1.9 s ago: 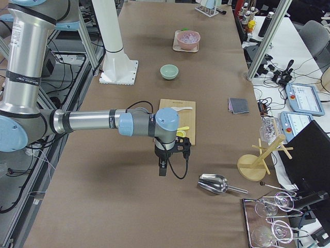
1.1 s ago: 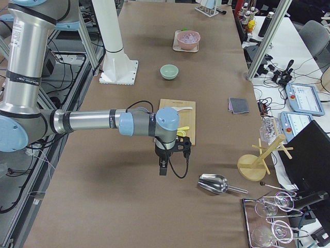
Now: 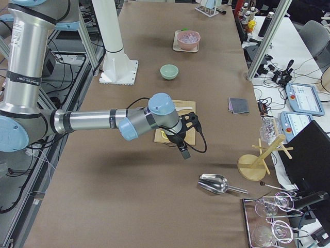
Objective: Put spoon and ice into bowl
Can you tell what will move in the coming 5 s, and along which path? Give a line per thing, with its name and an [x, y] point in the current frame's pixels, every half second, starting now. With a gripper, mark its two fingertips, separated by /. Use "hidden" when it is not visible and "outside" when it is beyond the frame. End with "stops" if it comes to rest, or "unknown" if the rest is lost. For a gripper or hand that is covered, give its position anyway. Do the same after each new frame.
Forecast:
robot's left gripper: outside outside [196, 3]/[192, 6] [195, 16]/[193, 18] [193, 28]/[191, 31] [191, 34]/[189, 39] [191, 37]/[189, 41] [191, 37]/[189, 41] stops
robot's right gripper: [181, 142]/[187, 157] [182, 137]/[189, 152] [187, 119]/[192, 133] [189, 108]/[191, 121] [189, 104]/[190, 117] stops

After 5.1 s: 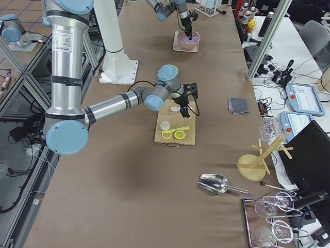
clear ice cube: [190, 39] [190, 37] [188, 39] [180, 48] [173, 57] hidden hidden hidden hidden hidden hidden
robot's left gripper: [191, 39]/[191, 40] [191, 38]/[191, 39] [191, 36]/[190, 37] [185, 44]/[184, 44] [171, 58]/[171, 58] [168, 66]/[168, 66] [169, 63]/[167, 65] [181, 44]/[178, 47] [194, 15]/[191, 20] outside/[193, 4] outside/[192, 3]
robot's right gripper: [188, 104]/[189, 117] [188, 104]/[189, 116] [188, 104]/[189, 116] [188, 104]/[189, 116] [188, 104]/[188, 116] [187, 104]/[188, 116] [187, 103]/[188, 116] [187, 103]/[188, 115] [183, 101]/[185, 112] stops

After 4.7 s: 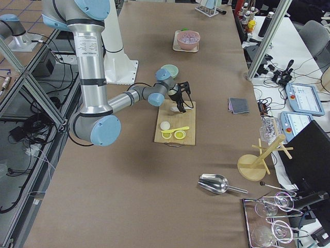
white spoon: [181, 109] [181, 105] [181, 101] [180, 91] [178, 79] [175, 77] [173, 75] stops
robot's left gripper: outside/[192, 3] outside/[192, 3] outside/[192, 3] outside/[192, 3] outside/[192, 4] outside/[192, 4] outside/[192, 4] outside/[192, 4] outside/[190, 1] outside outside
robot's right gripper: [183, 103]/[185, 112] [183, 106]/[184, 112] [184, 105]/[185, 106] [186, 94]/[186, 95] [179, 75]/[178, 76] [174, 70]/[174, 71] [176, 68]/[174, 73] [182, 64]/[179, 73] [191, 72]/[192, 81] [199, 86]/[203, 97] [196, 120]/[204, 132]

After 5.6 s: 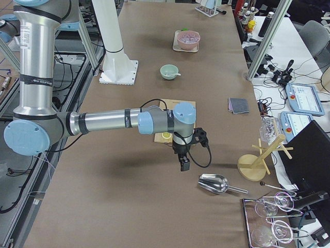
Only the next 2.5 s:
robot's right gripper: [177, 153]/[183, 169] [171, 156]/[175, 173] stops

